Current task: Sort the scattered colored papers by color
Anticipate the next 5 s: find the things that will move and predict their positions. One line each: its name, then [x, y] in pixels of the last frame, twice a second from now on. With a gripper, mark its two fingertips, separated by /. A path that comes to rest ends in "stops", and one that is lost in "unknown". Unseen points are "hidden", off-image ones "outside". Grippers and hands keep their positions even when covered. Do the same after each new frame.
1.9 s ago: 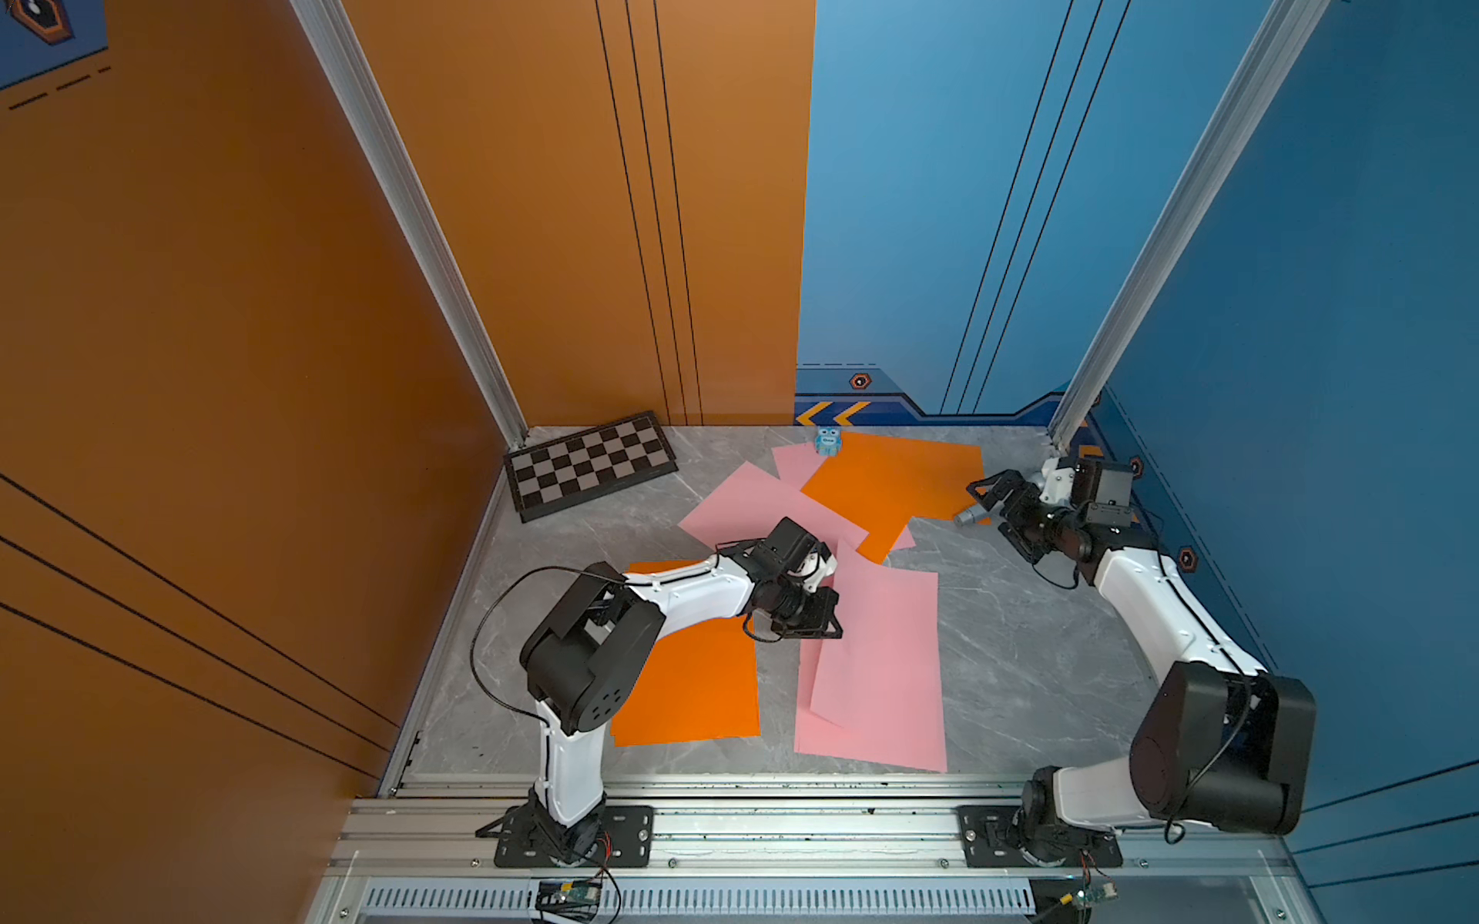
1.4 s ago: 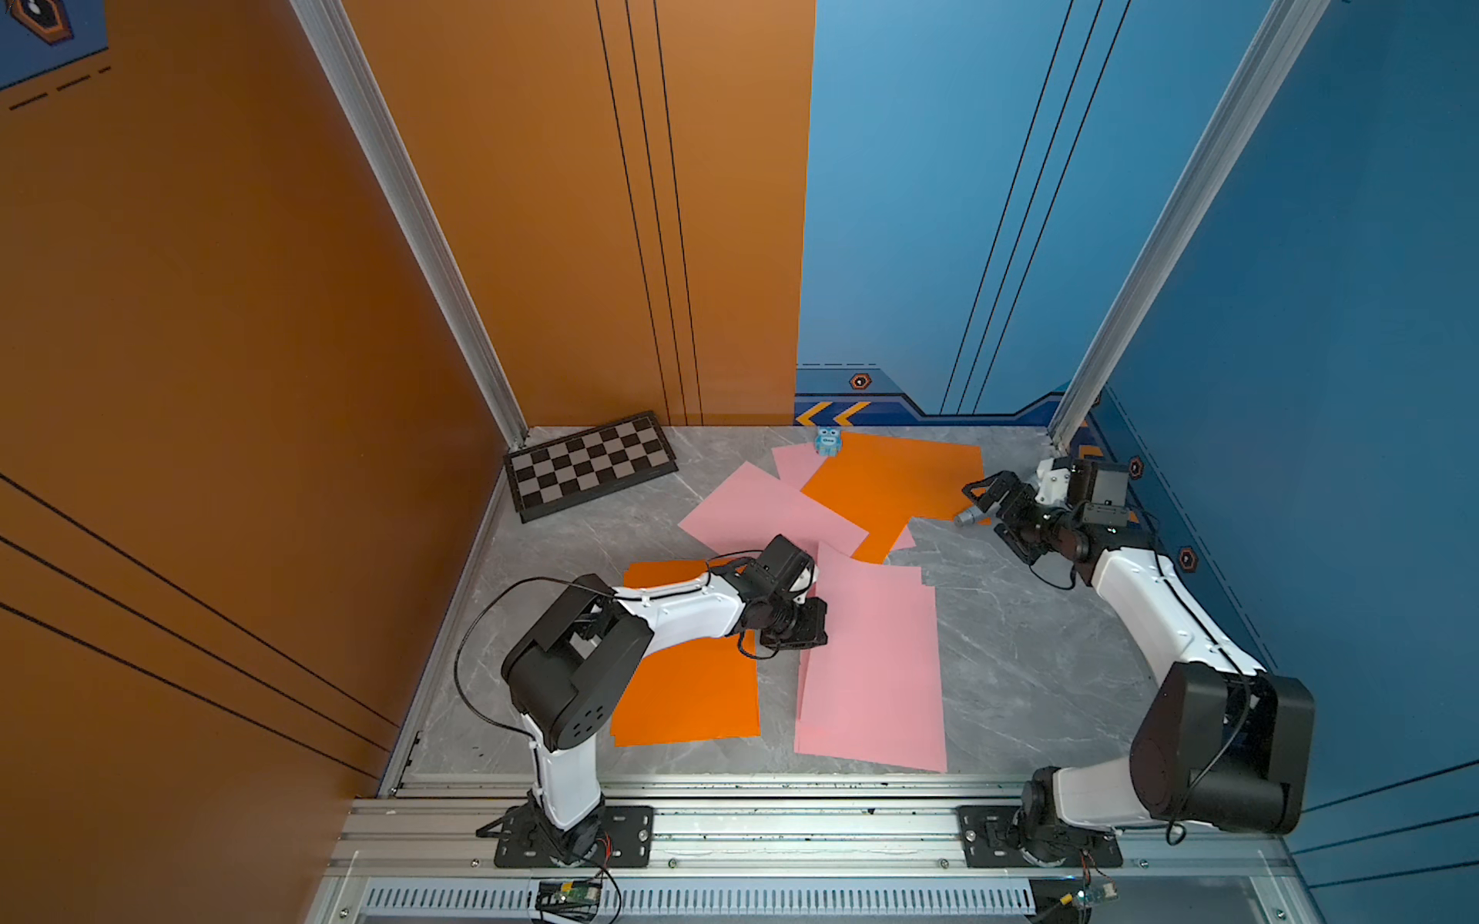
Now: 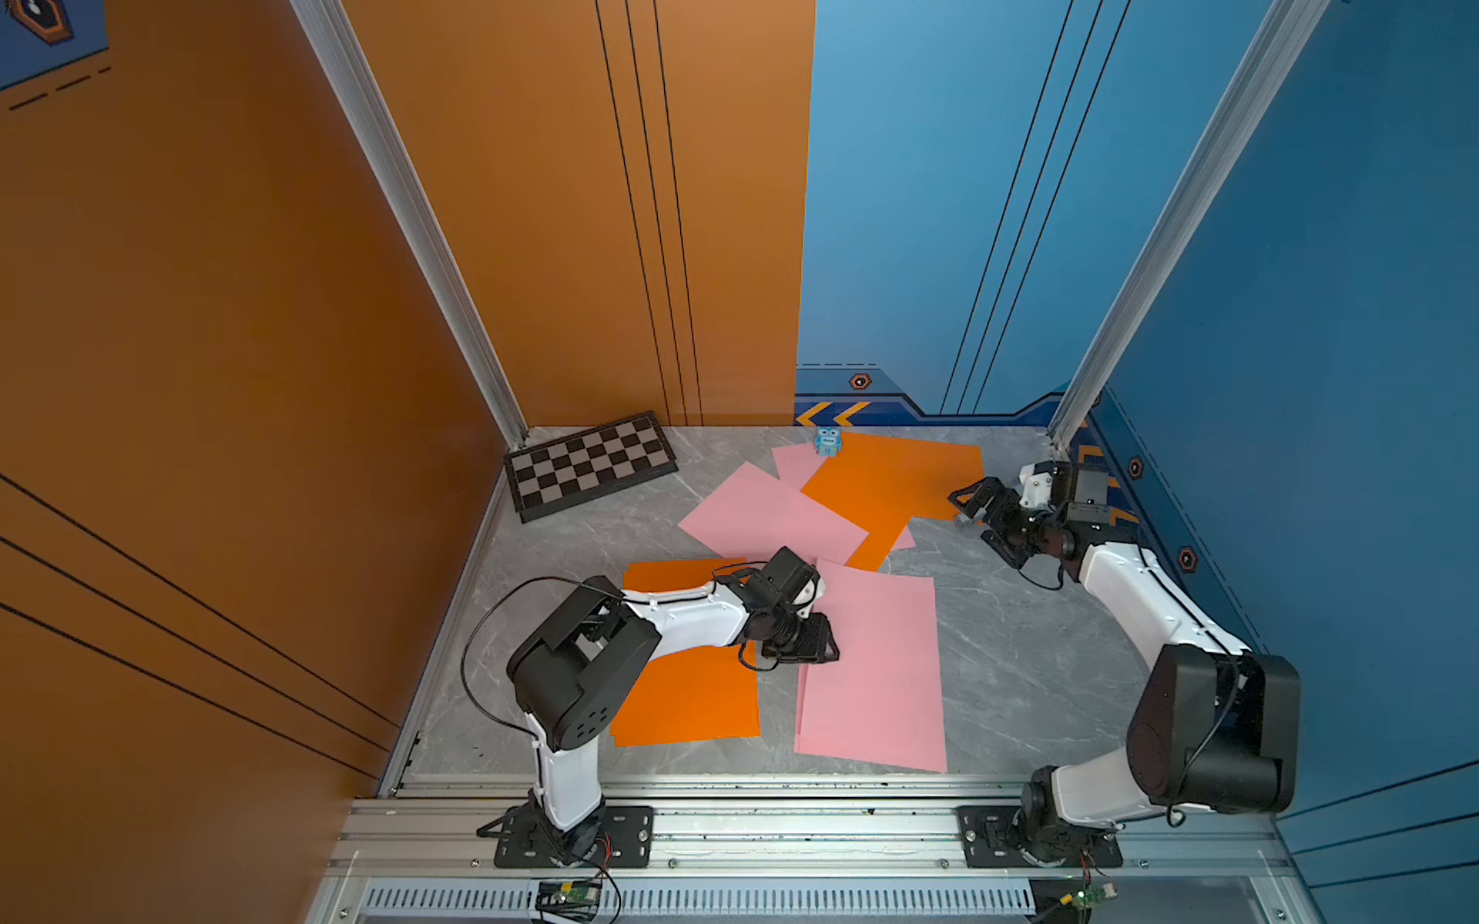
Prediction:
pink paper sheet 2: [774, 529] [774, 529] [775, 529] [779, 529] [781, 529] [797, 511] [802, 502] [801, 491] [806, 474] [814, 465] [821, 459]
robot's left gripper: [819, 657]/[839, 657] [772, 633]/[824, 631] [715, 548]/[759, 527] [710, 547]/[744, 513] [713, 543]/[743, 506] [744, 527]/[774, 492] [752, 517]/[780, 481] [744, 509]/[773, 474] [764, 528]/[786, 489] [787, 510]/[799, 468] [791, 508]/[793, 467]
robot's right gripper: [951, 497]/[982, 534] [921, 502]/[955, 535] [846, 492]/[884, 513] [825, 492]/[863, 505] [814, 501]/[850, 514] [807, 500]/[840, 514] [816, 506]/[833, 514] [816, 488]/[826, 496] [820, 444]/[824, 453] stops

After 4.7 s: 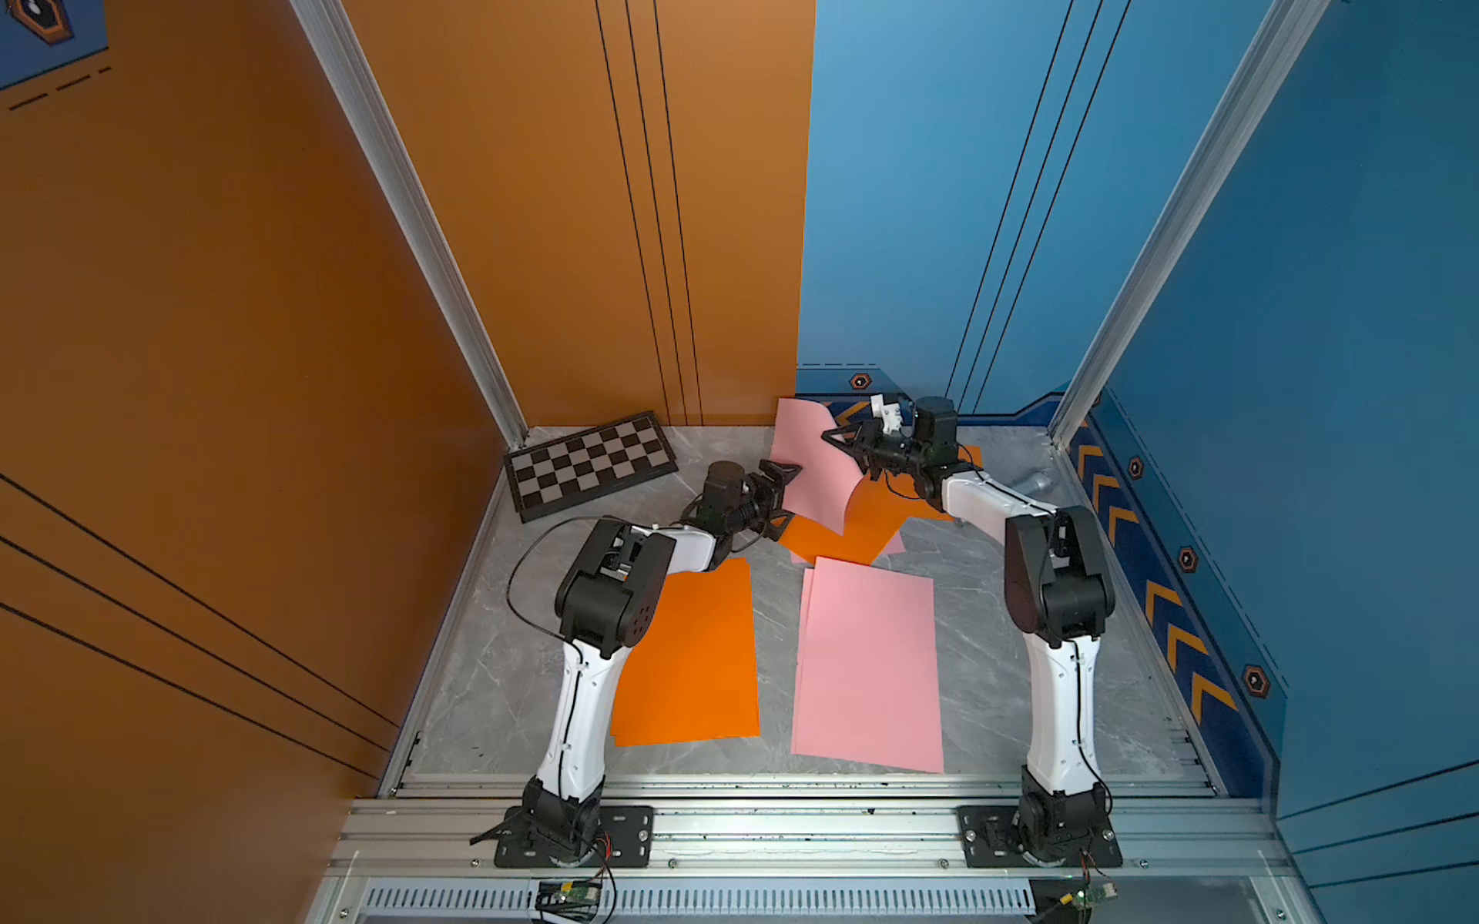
pink paper sheet 2: [816, 464] [824, 455] [833, 445] [829, 453] [822, 471] [823, 478] [827, 484] [837, 493] [872, 521] [886, 584] [863, 637]
robot's left gripper: [793, 510]/[800, 468] [796, 510]/[797, 468] [811, 494]/[808, 455] [805, 460]/[800, 443] [794, 474]/[791, 459] [800, 483]/[796, 459] [795, 481]/[794, 471] [803, 474]/[803, 473] [872, 468]/[872, 468] [854, 592]/[855, 592] [823, 635]/[824, 635]
robot's right gripper: [824, 434]/[827, 443] [834, 429]/[836, 438] [842, 409]/[843, 418] [847, 427]/[849, 436] [856, 434]/[858, 443] [859, 442]/[861, 449] [864, 444]/[866, 451] [884, 454]/[896, 472] [961, 487]/[983, 515] stops

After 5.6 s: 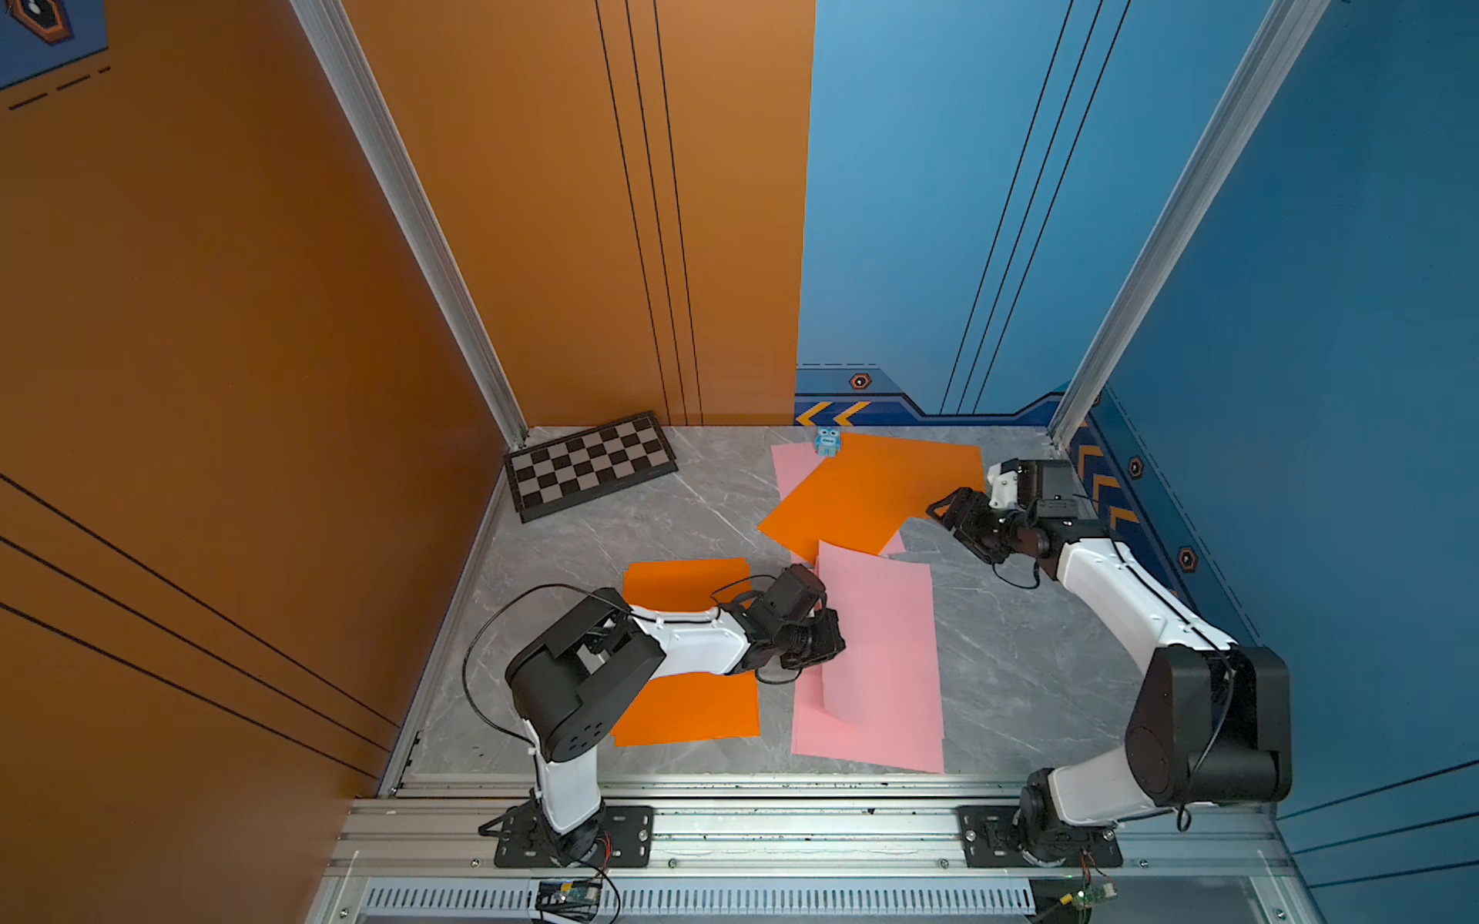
pink paper sheet 1: [869, 668] [867, 668] [857, 668] [857, 668] [857, 668] [860, 666] [866, 665] [889, 666] [911, 667] [924, 668] [924, 668]
pink paper sheet 2: [876, 640] [873, 656] [860, 665] [860, 668] [857, 670] [861, 667] [869, 665] [890, 666] [912, 667] [924, 668] [924, 668]
pink paper sheet 3: [869, 670] [867, 670] [855, 668] [855, 668] [855, 668] [858, 668] [864, 668] [886, 669] [909, 669] [922, 670] [922, 670]
robot's left gripper: [843, 646]/[844, 646] [835, 665]/[835, 665] [818, 663]/[863, 647] [763, 641]/[816, 631] [768, 629]/[820, 620] [789, 605]/[836, 593] [811, 614]/[857, 602] [834, 624]/[880, 612] [798, 569]/[836, 548] [805, 538]/[841, 517] [820, 494]/[854, 483]
robot's right gripper: [929, 510]/[955, 533] [898, 530]/[926, 549] [878, 569]/[880, 570] [857, 602]/[858, 603] [879, 605]/[880, 606] [894, 640]/[896, 641] [904, 636]/[905, 637] [943, 634]/[944, 635] [955, 629]/[956, 630] [961, 606]/[964, 607] [913, 513]/[958, 533]

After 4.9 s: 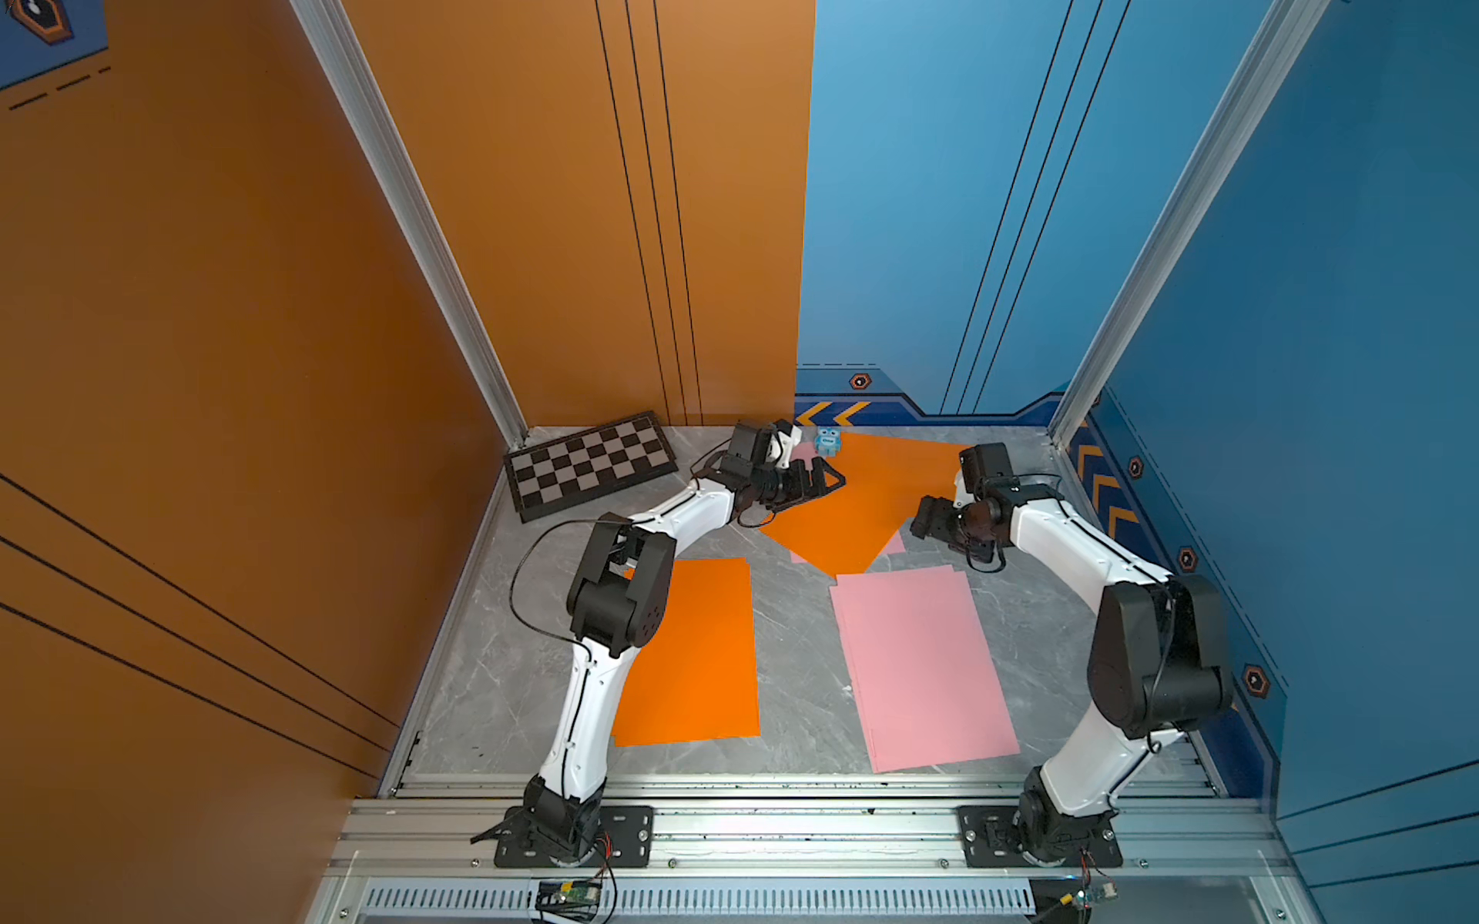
orange paper sheet 1: [908, 478] [908, 478] [908, 478] [898, 479] [887, 480] [881, 480] [873, 473] [864, 477] [871, 485] stops
robot's left gripper: [811, 494]/[845, 481] [840, 489]/[874, 476] [827, 486]/[857, 467] [827, 486]/[854, 462] [813, 494]/[839, 466] [808, 496]/[833, 467] [803, 505]/[828, 471] [858, 513]/[875, 472] [881, 534]/[891, 490] [865, 524]/[871, 482] [848, 523]/[859, 481]
robot's right gripper: [913, 527]/[958, 545] [934, 466]/[976, 490] [945, 446]/[984, 470] [941, 445]/[977, 470] [910, 452]/[945, 474] [901, 469]/[928, 481] [906, 447]/[929, 457] [904, 450]/[924, 462] [901, 448]/[920, 458] [919, 453]/[957, 474] [917, 460]/[957, 482]

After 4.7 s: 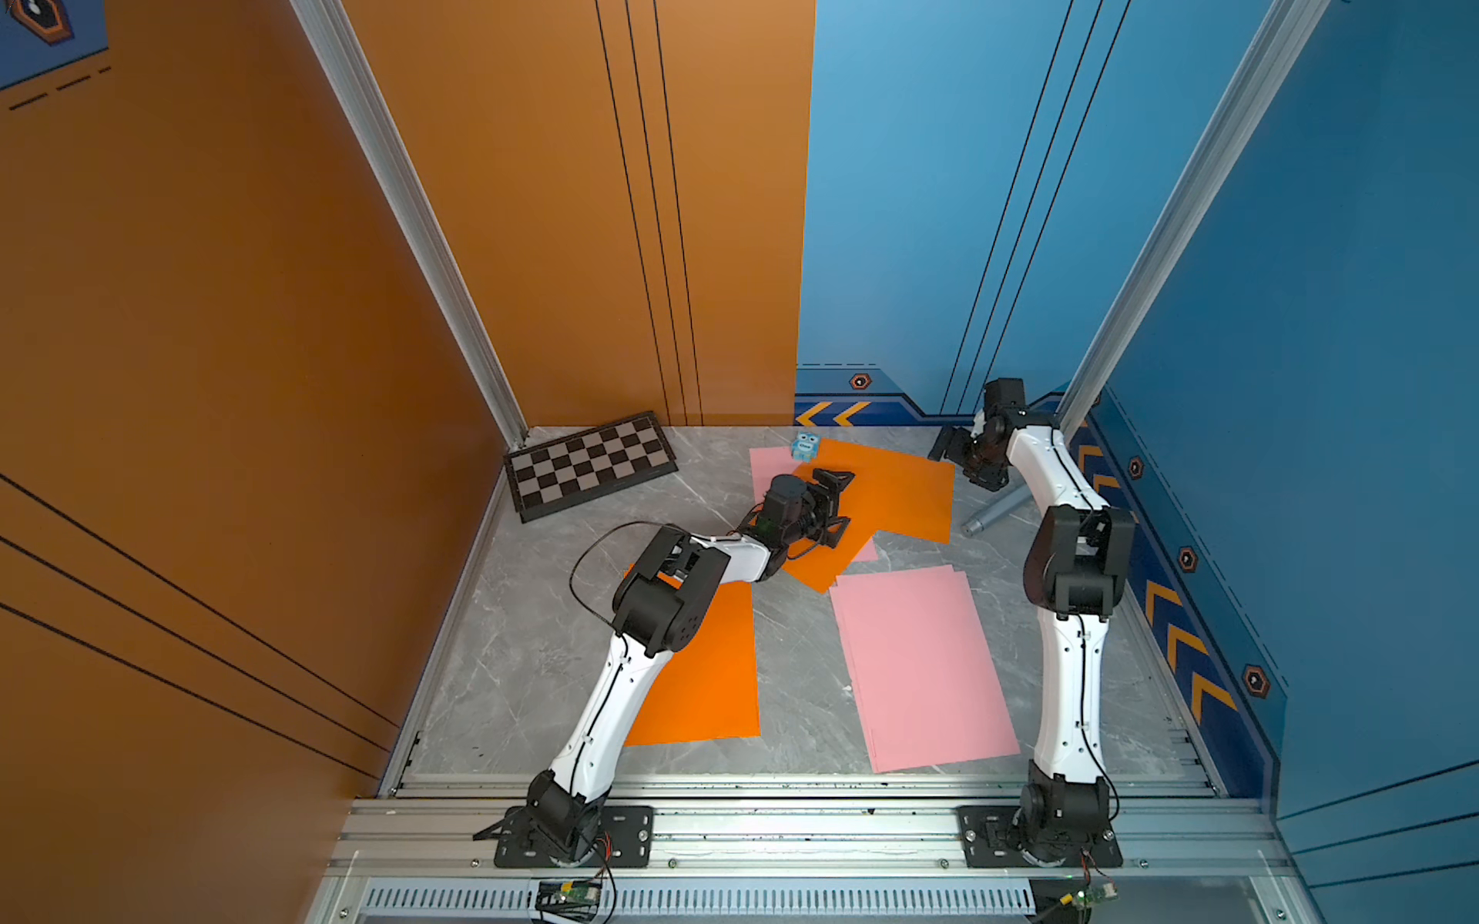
orange paper sheet 1: [878, 492] [876, 494] [874, 494] [868, 494] [858, 493] stops
robot's left gripper: [850, 517]/[854, 475] [837, 521]/[857, 480] [829, 533]/[857, 494] [832, 532]/[860, 494] [834, 532]/[861, 492] [837, 529]/[860, 488] [840, 531]/[860, 489] [846, 538]/[866, 495] [849, 523]/[863, 478] [839, 512]/[841, 506] [840, 487]/[840, 487]
robot's right gripper: [930, 455]/[969, 478] [917, 458]/[957, 480] [910, 458]/[947, 482] [883, 463]/[914, 489] [884, 486]/[901, 500] [883, 461]/[894, 476] [885, 471]/[891, 481] [886, 465]/[892, 474] [890, 463]/[894, 471] [894, 485]/[899, 493] [923, 474]/[940, 502]

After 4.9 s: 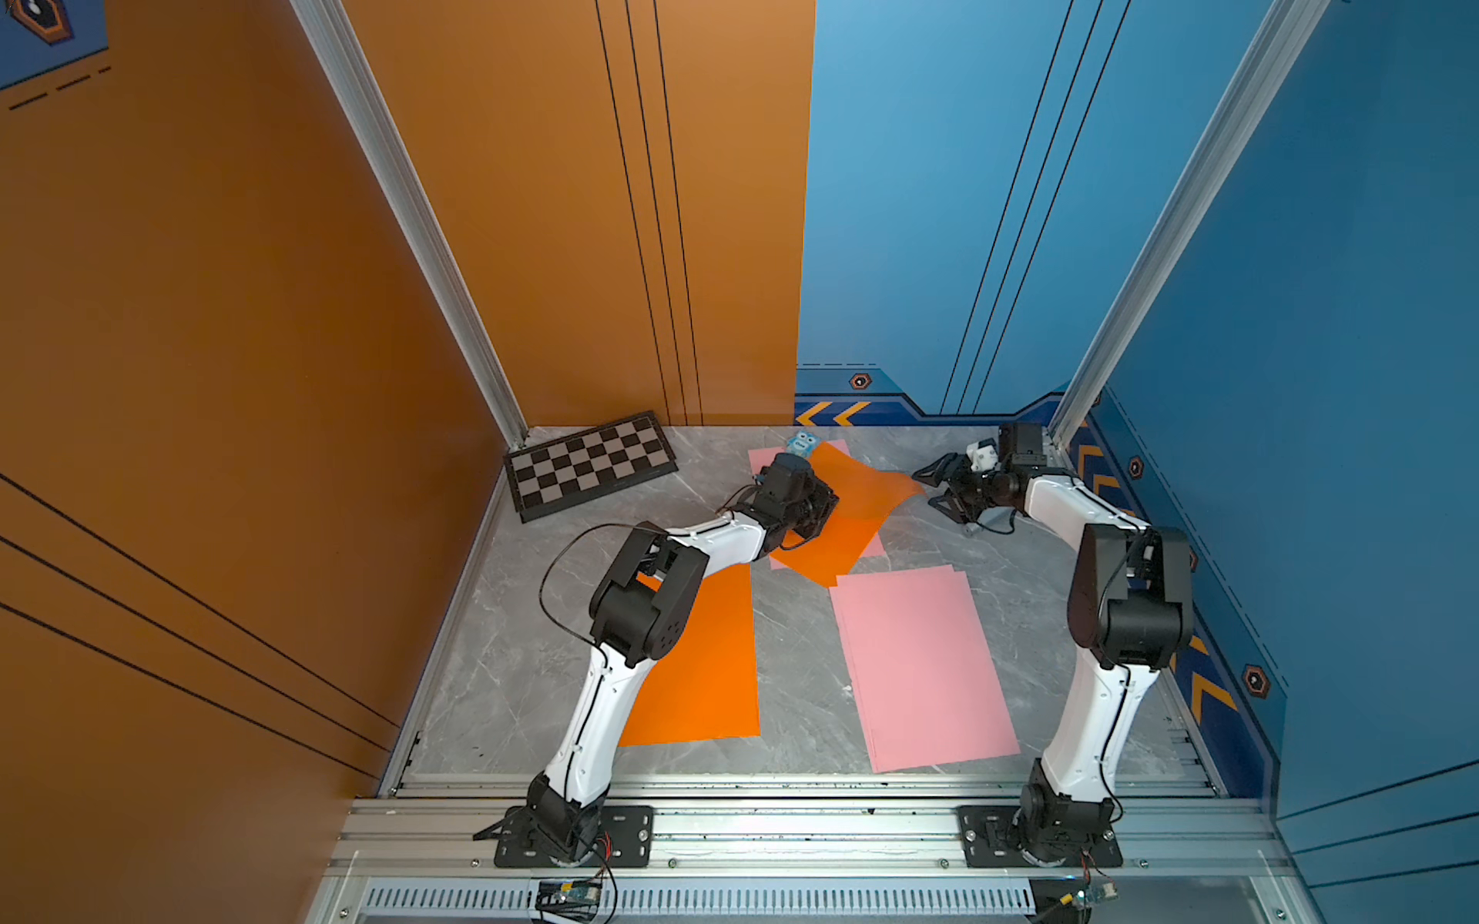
orange paper sheet 1: [850, 504] [857, 482] [846, 476] [830, 471] [818, 460] [814, 457] [813, 459] [815, 465] [799, 494] [736, 546] [666, 582]
robot's left gripper: [836, 497]/[836, 496] [858, 458]/[859, 457] [838, 479]/[839, 479] [832, 484]/[832, 484] [812, 466]/[812, 467] [796, 463]/[797, 464] [803, 471]/[804, 471] [792, 470]/[793, 470] [663, 468]/[722, 468] [556, 523]/[610, 491] [517, 547]/[562, 502]
robot's right gripper: [914, 475]/[930, 501] [928, 464]/[949, 496] [907, 455]/[918, 485] [889, 427]/[883, 437] [879, 420]/[868, 426] [872, 421]/[862, 425] [858, 431]/[857, 432] [862, 428]/[862, 428] [824, 456]/[824, 455] [749, 555]/[750, 554] [724, 530]/[725, 530]

